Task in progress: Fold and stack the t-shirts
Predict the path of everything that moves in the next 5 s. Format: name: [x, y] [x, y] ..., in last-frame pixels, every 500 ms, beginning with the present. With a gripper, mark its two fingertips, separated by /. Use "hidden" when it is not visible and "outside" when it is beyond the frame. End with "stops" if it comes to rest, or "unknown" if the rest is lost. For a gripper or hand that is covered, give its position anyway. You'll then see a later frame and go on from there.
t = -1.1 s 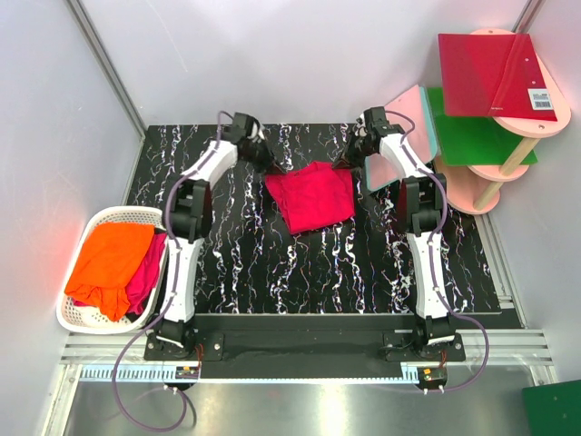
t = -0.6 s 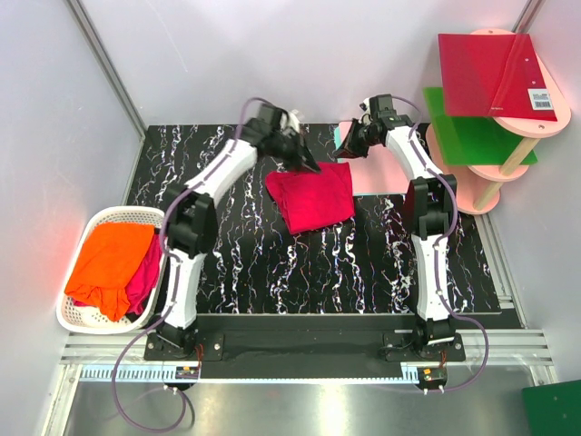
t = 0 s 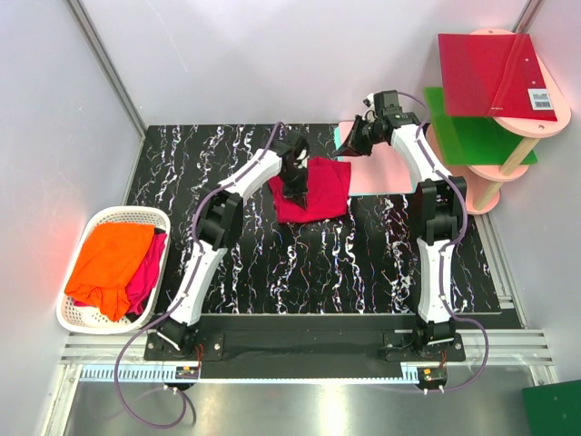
red folded t-shirt: [311, 190] [285, 196] [276, 192] [276, 192] [276, 192] [276, 192] [276, 192] [276, 191] [279, 189] [286, 186] [289, 186]
robot's left gripper: [305, 206]/[305, 206] [263, 213]/[263, 213] [305, 193]/[305, 193] [278, 195]/[302, 186] [221, 176]/[245, 161] [221, 179]/[245, 166] [214, 178]/[237, 164] [212, 178]/[236, 164] [214, 181]/[237, 167] [217, 187]/[240, 172] [225, 187]/[247, 172]
robot's right gripper: [338, 153]/[338, 153] [339, 163]/[339, 163] [339, 166]/[339, 166] [322, 164]/[334, 174] [292, 178]/[305, 187] [292, 169]/[305, 177] [292, 173]/[305, 182] [296, 177]/[303, 181] [305, 178]/[305, 178] [308, 164]/[308, 164] [318, 171]/[318, 171]

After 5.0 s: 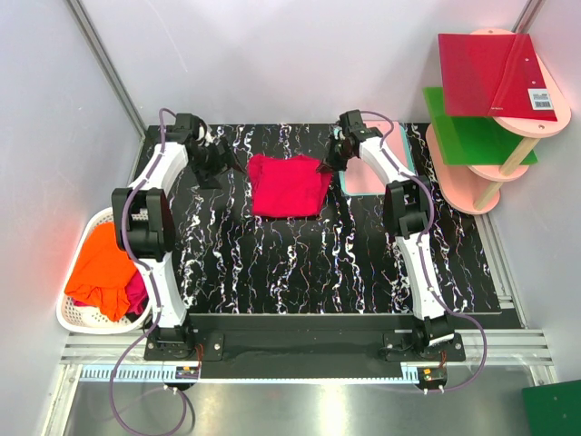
red folded t-shirt: [289, 186] [292, 186] [292, 186] [292, 186] [277, 185] [266, 184] [265, 183] [265, 183] [235, 183] [202, 188] [174, 195]
robot's left gripper: [224, 187]/[245, 172] [293, 162]/[293, 162] [323, 181]/[323, 181] [298, 180]/[298, 180] [273, 193]/[273, 193] [283, 184]/[283, 184] [303, 193]/[303, 193] [310, 186]/[310, 186] [270, 177]/[270, 177] [236, 184]/[236, 184] [203, 193]/[203, 193]
robot's right gripper: [318, 171]/[318, 171] [314, 155]/[335, 164] [349, 166]/[349, 166] [346, 168]/[346, 168] [346, 178]/[346, 178] [345, 179]/[345, 179] [345, 178]/[345, 178] [348, 177]/[348, 177] stops

